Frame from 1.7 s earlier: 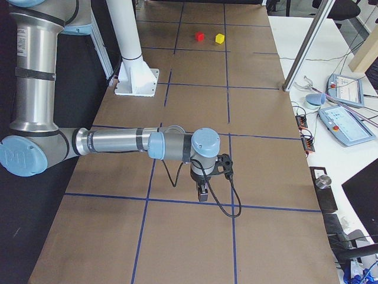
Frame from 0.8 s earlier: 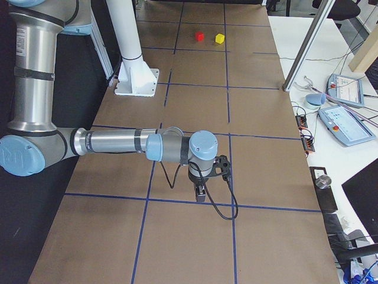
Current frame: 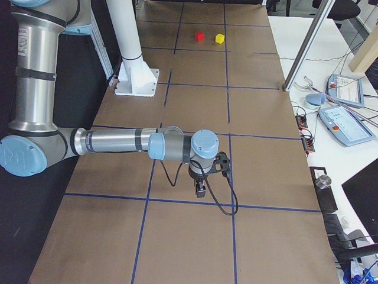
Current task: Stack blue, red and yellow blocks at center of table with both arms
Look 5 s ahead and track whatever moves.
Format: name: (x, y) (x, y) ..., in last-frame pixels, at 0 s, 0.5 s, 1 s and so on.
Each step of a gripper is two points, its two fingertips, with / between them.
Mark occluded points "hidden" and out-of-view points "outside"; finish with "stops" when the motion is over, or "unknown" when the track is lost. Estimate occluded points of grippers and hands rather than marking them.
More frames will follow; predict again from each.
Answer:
blue block: hidden (198, 155) (198, 155) (198, 155) (198, 155) (199, 150) (201, 139) (203, 114) (206, 89) (206, 82) (204, 83)
robot's right gripper: (194, 171)/(198, 192) (196, 148)/(202, 166) (202, 144)/(209, 157) (202, 142)/(206, 156) (199, 145)/(202, 158) (196, 149)/(198, 160) (201, 128)/(202, 136) (207, 92)/(207, 99) (207, 79)/(206, 85) (204, 79)/(202, 84) (201, 79)/(200, 85)

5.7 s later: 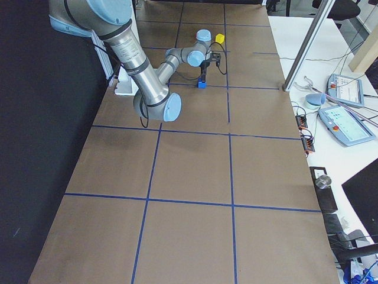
robot's left gripper: outside/(200, 1) (201, 8)/(198, 13) (201, 20)/(197, 26) (201, 26)/(195, 31) (204, 27)/(196, 32) (204, 29)/(197, 33) (204, 29)/(196, 34) (204, 29)/(196, 34) (203, 30)/(195, 35) (201, 33)/(194, 37) (200, 36)/(196, 39)
robot's right gripper: (204, 72)/(203, 82) (207, 74)/(206, 86) (205, 79)/(204, 91) stops

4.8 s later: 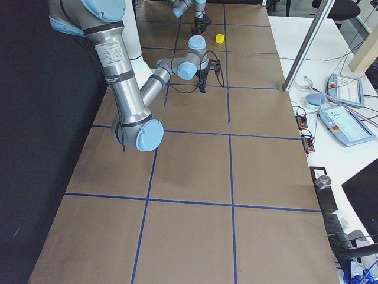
robot's left gripper: (200, 36)/(195, 38) (201, 42)/(198, 44) (199, 54)/(197, 58) (199, 67)/(198, 72) (199, 72)/(199, 77) (201, 74)/(201, 79) (202, 74)/(201, 80) (202, 75)/(202, 80) (202, 74)/(201, 80) (205, 65)/(205, 73) (214, 46)/(211, 53)
robot's right gripper: (205, 80)/(204, 92) (203, 82)/(202, 94) (206, 92)/(205, 105) (206, 103)/(205, 116) stops

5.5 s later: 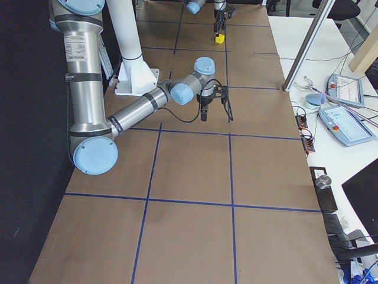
yellow block: (220, 38) (220, 38) (220, 38) (220, 38) (220, 38) (220, 39) (217, 41) (210, 47) (203, 53) hidden hidden
robot's left gripper: (222, 30)/(217, 36) (223, 28)/(219, 34) (223, 31)/(219, 37) (222, 32)/(218, 37) (221, 33)/(217, 39) (220, 35)/(216, 40) (220, 36)/(218, 39) (219, 37)/(218, 40) (204, 49)/(204, 53) (197, 60)/(197, 64) (199, 65)/(199, 70)

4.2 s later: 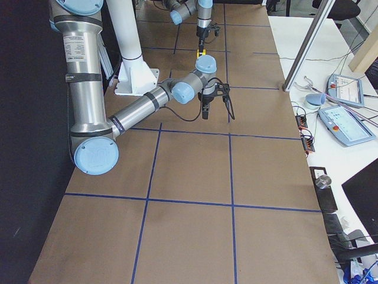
yellow block: (201, 54) hidden hidden hidden hidden hidden hidden hidden hidden (201, 70) (201, 70)
robot's left gripper: (200, 53)/(200, 57) (198, 62)/(198, 67) (199, 66)/(199, 71) (199, 66)/(199, 71) (200, 67)/(200, 72) (200, 67)/(200, 73) (200, 67)/(200, 73) (200, 62)/(200, 70) (204, 41)/(201, 47) (208, 14)/(204, 19) outside/(204, 4)
robot's right gripper: (207, 104)/(206, 118) (207, 105)/(205, 119) (206, 106)/(205, 120) (206, 106)/(205, 120) (206, 105)/(205, 120) (206, 105)/(205, 120) (206, 105)/(205, 120) (206, 105)/(205, 119) (210, 111)/(210, 127) (207, 137)/(207, 155) (202, 156)/(203, 175)

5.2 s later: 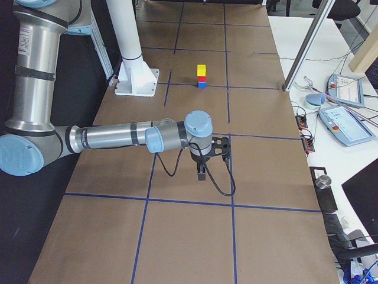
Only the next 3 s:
robot's right gripper: (202, 157)/(202, 177) (197, 161)/(197, 181) (197, 161)/(197, 180) (197, 159)/(198, 179) (194, 161)/(195, 180) (192, 164)/(193, 183) (191, 168)/(191, 188)

